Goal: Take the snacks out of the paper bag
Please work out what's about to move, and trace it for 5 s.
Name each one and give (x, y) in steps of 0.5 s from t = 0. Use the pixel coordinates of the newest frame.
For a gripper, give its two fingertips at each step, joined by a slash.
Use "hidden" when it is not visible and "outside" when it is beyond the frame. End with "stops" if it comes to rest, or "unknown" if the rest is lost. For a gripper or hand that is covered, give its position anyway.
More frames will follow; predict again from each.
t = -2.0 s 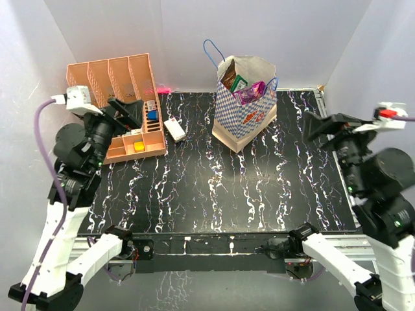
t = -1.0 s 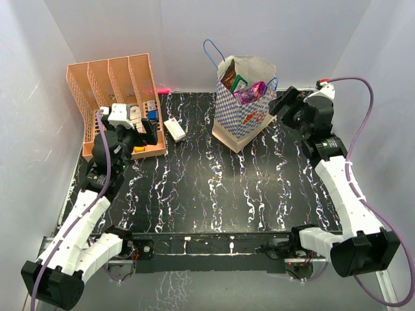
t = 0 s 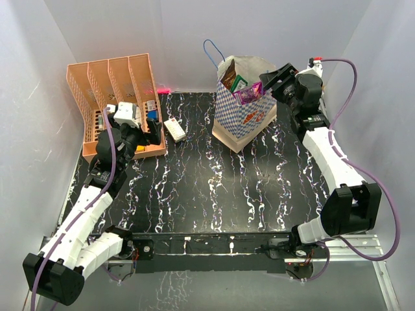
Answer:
robot's right gripper: (261, 75)/(271, 83) (263, 78)/(277, 89) (256, 82)/(269, 93) (252, 83)/(264, 94) (257, 78)/(267, 86) (251, 78)/(260, 86) (243, 81)/(252, 87) (237, 78)/(248, 83) (237, 70)/(247, 73) (230, 71)/(238, 73) (225, 73)/(231, 75)

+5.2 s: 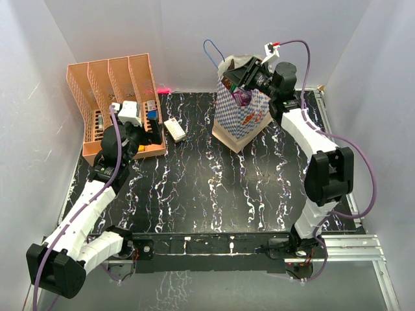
blue checkered paper bag: (243, 105) (241, 108) (241, 112) (250, 133) (260, 154) (261, 154) (241, 154) (217, 155) (188, 159) (172, 168) (176, 173)
brown Kettle chips bag: (230, 84) (230, 86) (237, 87) (245, 108) (249, 128) (249, 128) (227, 131) (201, 133) (173, 139) (160, 148) (164, 153)
red Doritos bag: hidden hidden (235, 100) (242, 121) (248, 142) (248, 142) hidden hidden hidden hidden hidden
purple candy bag: (243, 98) (237, 101) (250, 107) (260, 131) (269, 152) (270, 152) (249, 154) (225, 156) (197, 161) (184, 170) (188, 174)
robot's left gripper: (137, 121)/(161, 124) (137, 121)/(161, 124) (146, 123)/(170, 127) (173, 116)/(191, 116) (216, 106)/(229, 100) (237, 94)/(239, 93) (237, 91)/(237, 91) (198, 104)/(198, 103) (147, 109)/(148, 109) (142, 115)/(142, 114) (145, 118)/(145, 117)
robot's right gripper: (224, 73)/(228, 75) (241, 82)/(242, 82) (262, 114)/(263, 115) (281, 143)/(283, 144) (302, 156)/(304, 156) (304, 153)/(306, 154) (299, 152)/(301, 152) (253, 152)/(255, 150) (208, 152)/(209, 151) (215, 173)/(217, 172) (236, 176)/(251, 172)

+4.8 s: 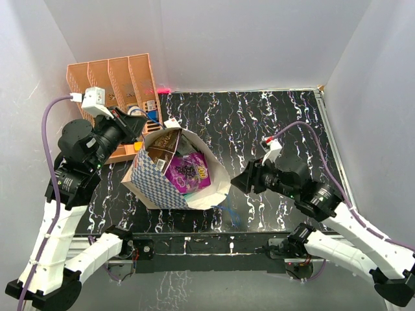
brown Kettle chips bag: (163, 153) (164, 154) (166, 154) (166, 154) (165, 152) (168, 149) (179, 146) (238, 131) (256, 123) (259, 120) (262, 128)
robot's left gripper: (145, 117)/(145, 117) (145, 119)/(146, 119) (149, 121)/(150, 121) (151, 125)/(151, 124) (142, 128)/(143, 127) (134, 130)/(135, 130) (131, 130)/(131, 130) (129, 130)/(129, 129) stops
robot's right gripper: (231, 180)/(240, 178) (205, 162)/(219, 160) (172, 167)/(184, 167) (165, 155)/(172, 158) (162, 153)/(164, 154) (158, 143)/(159, 144) (170, 131)/(171, 132) (231, 104)/(232, 105) (270, 96)/(272, 97) (260, 93)/(262, 94) (259, 112)/(261, 112)

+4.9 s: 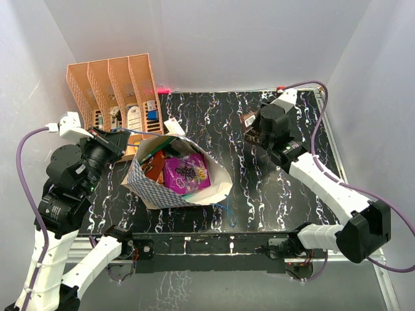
blue checkered paper bag: (176, 174) (176, 174) (177, 175) (177, 175) (178, 176) (179, 178) (179, 181) (178, 184) (177, 184) stops
brown Kettle chips bag: (261, 127) (269, 136) (274, 140) (276, 138) stops
red Doritos bag: (156, 168) (156, 168) (157, 169) (158, 169) (160, 170) (165, 172) (169, 175) (169, 179) (169, 178) (168, 178) (164, 175)
purple candy bag: (186, 174) (186, 174) (187, 174) (188, 175) (188, 176) (190, 178) (190, 181) (190, 185) stops
robot's left gripper: (126, 131)/(127, 131) (126, 132)/(127, 132) (128, 133)/(129, 133) (133, 135)/(133, 135) (137, 136)/(137, 136) (152, 141)/(152, 141) (156, 145)/(157, 145) (159, 148)/(159, 148) (157, 148)/(158, 148) (157, 146)/(157, 145) (152, 142)/(152, 142)
robot's right gripper: (259, 111)/(260, 111) (274, 118)/(275, 119) (286, 117)/(296, 126) (289, 108)/(306, 122) (223, 124)/(239, 130) (200, 173)/(210, 162) (192, 198)/(196, 192) (168, 215)/(175, 207) (176, 192)/(193, 186) (163, 181)/(180, 179) (160, 171)/(164, 171)

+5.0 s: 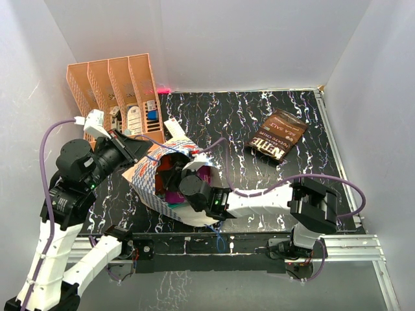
red Doritos bag: (163, 175) (160, 172) (168, 173) (181, 174) (214, 174) (253, 160) (280, 145) (283, 125) (290, 116) (290, 113) (285, 117)
robot's left gripper: (151, 142)/(151, 142) (135, 141)/(135, 141) (131, 139)/(131, 138) (128, 140)/(128, 139) (124, 139)/(125, 139) (121, 140)/(122, 140) (121, 140)/(121, 140) (119, 144)/(119, 144) (124, 146)/(124, 146) (138, 145)/(139, 144) (140, 152)/(140, 152)
robot's right gripper: (160, 171)/(163, 171) (159, 160)/(160, 160) (164, 154)/(165, 154) (180, 153)/(181, 153) (217, 158)/(218, 158) (254, 144)/(255, 143) (266, 129)/(267, 130) (274, 111)/(275, 111) (293, 104)/(295, 103) (284, 112)/(285, 112) (289, 120)/(289, 119)

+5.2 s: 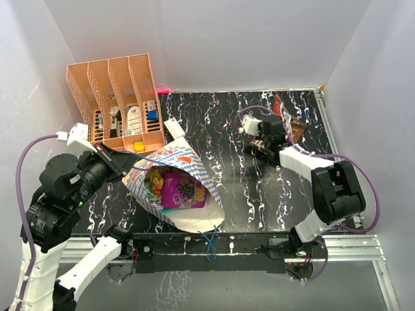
red Doritos bag: (282, 120) (276, 130) stops
robot's left gripper: (137, 154)/(137, 154) (138, 159)/(138, 159) (149, 150)/(150, 149) (155, 146)/(156, 146) (152, 146)/(153, 146) (152, 148)/(152, 148) (149, 149)/(150, 148) (146, 150)/(147, 150) stops
robot's right gripper: (277, 126)/(277, 125) (264, 138)/(265, 136) (245, 144)/(265, 134) (213, 161)/(229, 152) (214, 180)/(228, 170) (195, 205)/(201, 179) (176, 217)/(172, 190) (169, 183)/(166, 170) (174, 166)/(173, 154) (179, 160)/(179, 153) (177, 153)/(177, 150)

